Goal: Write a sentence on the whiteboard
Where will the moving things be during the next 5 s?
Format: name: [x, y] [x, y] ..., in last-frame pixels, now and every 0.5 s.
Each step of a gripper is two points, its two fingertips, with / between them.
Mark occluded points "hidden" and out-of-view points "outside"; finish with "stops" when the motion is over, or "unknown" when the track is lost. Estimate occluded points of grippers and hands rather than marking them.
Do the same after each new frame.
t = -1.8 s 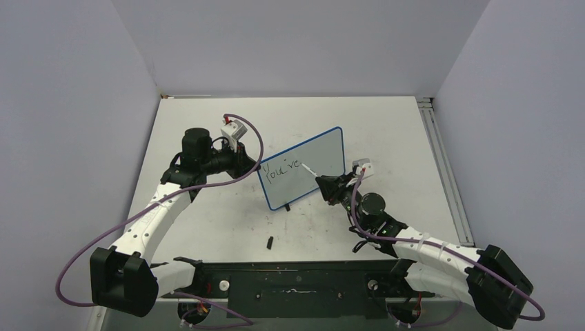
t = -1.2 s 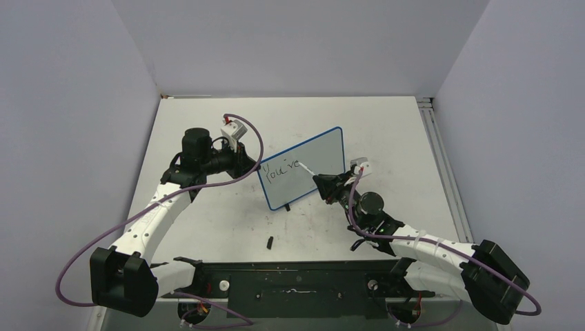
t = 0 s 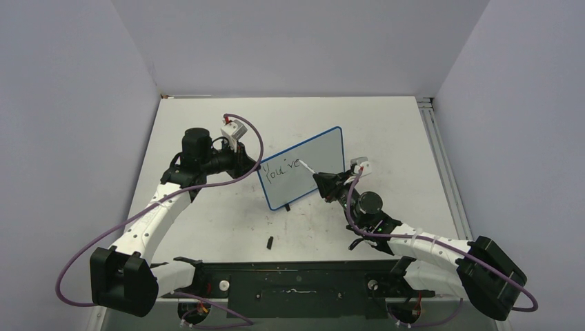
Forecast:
white marker pen: [310, 170] [311, 171] [313, 172] [313, 171] [313, 171] [313, 170] [316, 172] [319, 174] [322, 173] [326, 165] [327, 165]
robot's right gripper: [315, 174]/[319, 172] [316, 173]/[319, 172] [317, 175]/[321, 174] [316, 175]/[320, 174] [315, 176]/[319, 175] [319, 173]/[322, 172] [329, 175]/[333, 174] [334, 175]/[337, 173] [328, 174]/[331, 173] [331, 167]/[334, 166] [332, 167]/[335, 165]

